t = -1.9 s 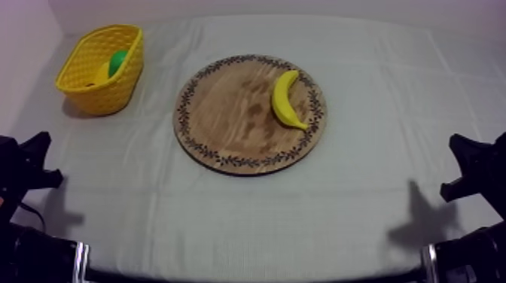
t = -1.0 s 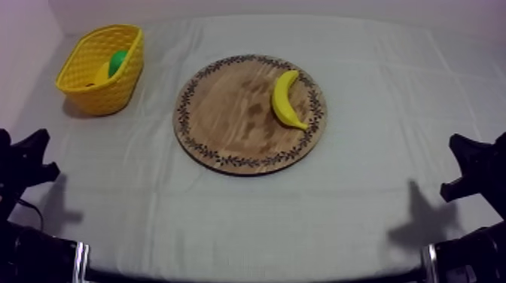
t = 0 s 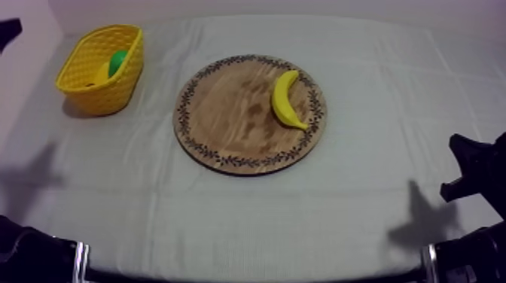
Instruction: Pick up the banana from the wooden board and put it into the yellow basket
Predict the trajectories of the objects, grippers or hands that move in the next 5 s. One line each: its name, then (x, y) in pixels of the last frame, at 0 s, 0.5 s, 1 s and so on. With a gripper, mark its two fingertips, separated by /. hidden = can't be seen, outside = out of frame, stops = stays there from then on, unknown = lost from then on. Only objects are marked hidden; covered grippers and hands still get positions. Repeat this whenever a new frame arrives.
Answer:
yellow banana: (285, 101) (285, 101) (285, 101) (285, 101) (285, 101) (285, 101) (285, 101) (285, 101) (285, 101) (289, 100) (283, 88)
robot's left gripper: (18, 24)/(18, 24) outside outside outside outside outside (246, 16)/(299, 11) (242, 53)/(292, 55) (254, 84)/(296, 88) (266, 86)/(296, 89) (269, 80)/(286, 83)

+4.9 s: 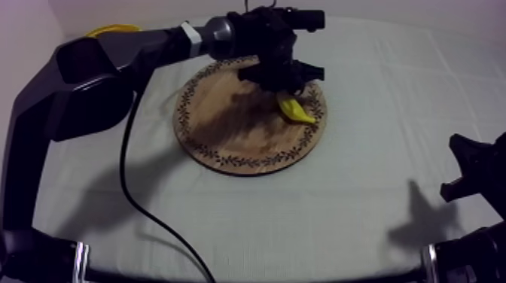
yellow banana: (289, 96) (259, 55) (164, 28) (86, 4) (82, 5) (89, 31) (97, 55) (106, 68) stops
robot's left gripper: (270, 84)/(287, 86) (242, 42)/(260, 44) outside/(155, 1) outside outside (81, 38)/(94, 36) (76, 44)/(96, 41) (61, 39)/(95, 29) (48, 14)/(63, 7) (32, 16)/(33, 16) (22, 88)/(22, 88)

